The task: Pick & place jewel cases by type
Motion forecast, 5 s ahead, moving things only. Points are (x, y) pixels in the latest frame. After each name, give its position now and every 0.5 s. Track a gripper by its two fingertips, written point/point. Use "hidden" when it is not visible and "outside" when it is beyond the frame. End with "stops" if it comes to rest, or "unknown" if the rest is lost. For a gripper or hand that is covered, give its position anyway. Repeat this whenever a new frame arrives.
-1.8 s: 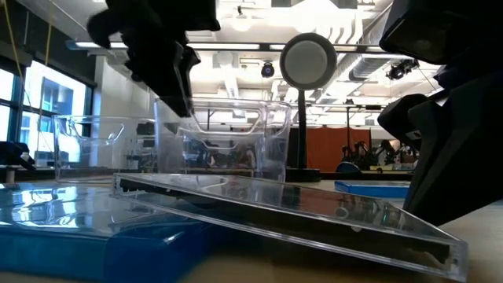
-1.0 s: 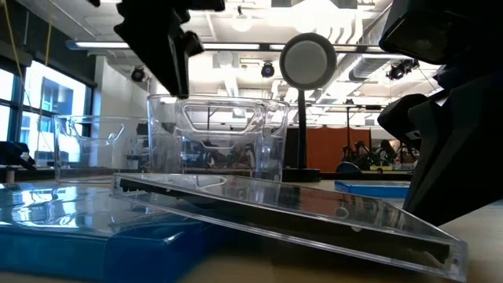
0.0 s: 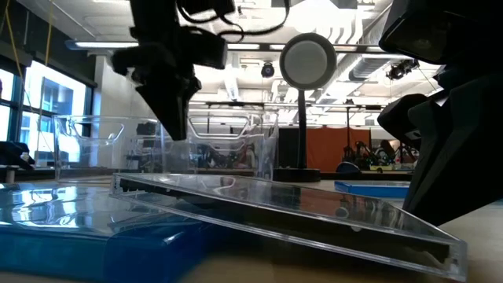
clear jewel case with black tray: (288, 212) (288, 212) (288, 212) (288, 212) (288, 212) (288, 212) (288, 212) (288, 212) (288, 212) (276, 210) (256, 205)
robot's left gripper: (185, 130)/(183, 129) (184, 137)/(182, 137) (183, 138)/(181, 138) (192, 125)/(190, 125) (190, 116)/(187, 114) (192, 75)/(196, 64) (187, 54)/(193, 28) (152, 119)/(159, 90) (204, 142)/(217, 115) (203, 155)/(217, 130) (209, 169)/(224, 140)
robot's right gripper: (408, 217)/(407, 217) (408, 217)/(408, 217) (410, 218)/(410, 218) (410, 218)/(410, 218) (410, 218)/(410, 218) (410, 219)/(410, 219) (416, 222)/(416, 222) (426, 224)/(426, 224) (424, 224)/(424, 224) (399, 220)/(399, 220) (365, 212)/(365, 212)

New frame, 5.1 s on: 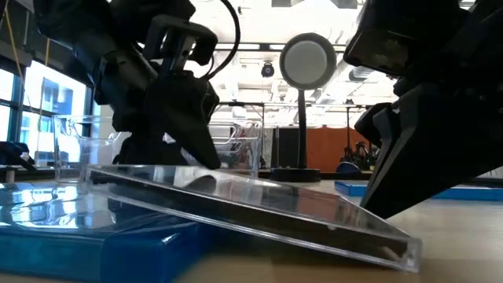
clear jewel case with black tray: (251, 204) (232, 175) (232, 170) (237, 141) (250, 76) (245, 33) (226, 64) (223, 122) (225, 138) (222, 149) (221, 154)
robot's left gripper: (209, 169)/(224, 140) (229, 144)/(242, 110) (253, 106)/(262, 70) (257, 88)/(260, 76) (272, 53)/(273, 42) outside (223, 67)/(224, 63) (221, 103)/(223, 100) (219, 113)/(222, 110) (221, 127)/(223, 124) (216, 133)/(223, 124)
robot's right gripper: (363, 212)/(363, 212) (343, 203)/(343, 203) (341, 201)/(341, 201) (336, 196)/(336, 196) (390, 207)/(390, 207) (405, 139)/(405, 139) (391, 146)/(391, 146) (399, 153)/(399, 153) (403, 158)/(403, 158) stops

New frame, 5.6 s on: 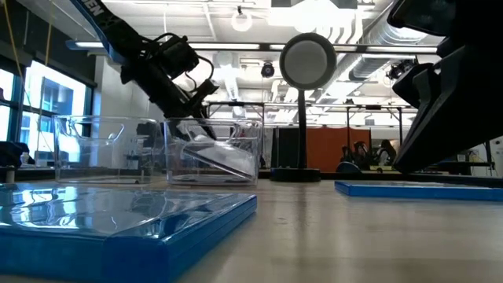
clear jewel case with black tray: (219, 160) (216, 162) (207, 166) (206, 171) (205, 175) stops
blue plastic disc case: (110, 226) (110, 226) (110, 226) (110, 226) (110, 226) (114, 227) (118, 228) (130, 230) stops
clear jewel case: hidden hidden hidden hidden hidden hidden (25, 188) (47, 188) stops
robot's left gripper: (207, 142)/(216, 134) (201, 145)/(210, 138) (193, 143)/(202, 138) (191, 120)/(199, 115) (54, 66)/(44, 58) outside outside outside outside outside (11, 171)/(21, 162)
robot's right gripper: (406, 163)/(406, 163) (407, 164)/(407, 164) (408, 166)/(408, 166) (409, 171)/(409, 171) (401, 166)/(401, 166) (333, 96)/(333, 96) (296, 121)/(296, 121) (298, 127)/(298, 127) (272, 103)/(272, 103) (247, 119)/(247, 119) (221, 115)/(221, 115)

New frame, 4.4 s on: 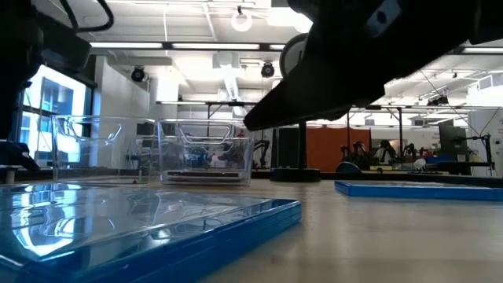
blue plastic disc case: (130, 230) (130, 230) (130, 230) (130, 230) (130, 230) (130, 230) (131, 230) (137, 231) (143, 233) (145, 233) (147, 234)
clear jewel case: (47, 188) (47, 188) (47, 188) (47, 188) (47, 188) (47, 188) (48, 188) (53, 187) (57, 187) (59, 186) (61, 180)
robot's left gripper: outside (6, 169)/(16, 160) (22, 172)/(32, 162) (27, 170)/(37, 160) (22, 172)/(31, 162) (30, 168)/(38, 158) (26, 179)/(34, 170) (54, 174)/(62, 165) (66, 168)/(73, 158) (67, 166)/(74, 157) (66, 156)/(73, 146)
robot's right gripper: (250, 117)/(250, 117) (227, 114)/(227, 114) (183, 159)/(183, 159) (175, 153)/(175, 153) (143, 172)/(143, 172) (144, 190)/(144, 189) (143, 183)/(143, 183) (150, 189)/(150, 189) (170, 208)/(170, 208) (155, 189)/(155, 189) (146, 158)/(146, 158)

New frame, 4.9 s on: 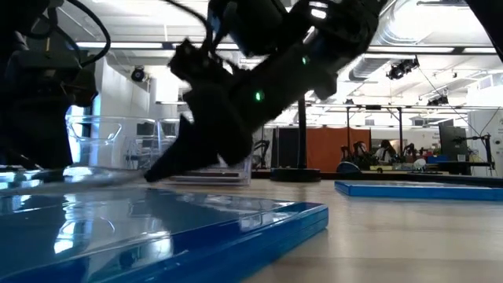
blue plastic disc case: (145, 233) (152, 235) (159, 237) (167, 238) (172, 239) stops
clear jewel case: (61, 180) (61, 180) (60, 180) (64, 181) (79, 183) (86, 184) stops
robot's left gripper: (67, 156)/(74, 145) (79, 145)/(85, 131) (88, 142)/(93, 125) (82, 149)/(87, 133) (82, 149)/(88, 132) (85, 147)/(90, 130) (54, 158)/(62, 144) (52, 160)/(56, 147) (11, 147)/(6, 131) outside outside
robot's right gripper: (149, 169)/(149, 169) (140, 150)/(140, 150) (153, 169)/(153, 169) (163, 180)/(163, 180) (174, 147)/(174, 147) (204, 136)/(204, 136) (323, 110)/(323, 110) (281, 137)/(285, 138) (230, 36)/(236, 67) (260, 99)/(266, 122) (223, 127)/(232, 151)

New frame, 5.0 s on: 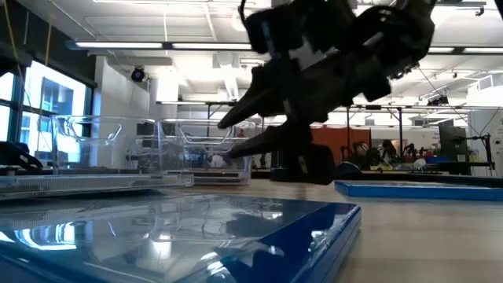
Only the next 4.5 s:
clear jewel case: (86, 184) (86, 184) (86, 184) (88, 184) (90, 184) (91, 184) (92, 182) (89, 178) (88, 173) (88, 166)
robot's left gripper: outside outside outside outside outside (3, 155)/outside (22, 154)/outside (23, 153)/outside (24, 152)/outside (25, 135)/outside
robot's right gripper: (223, 127)/(232, 151) (220, 128)/(235, 167) (182, 138)/(201, 183) (186, 152)/(208, 195) (191, 167)/(213, 203) (191, 167)/(213, 202) (182, 162)/(197, 188) (181, 162)/(189, 178) (178, 158)/(183, 169) (178, 155)/(183, 166)

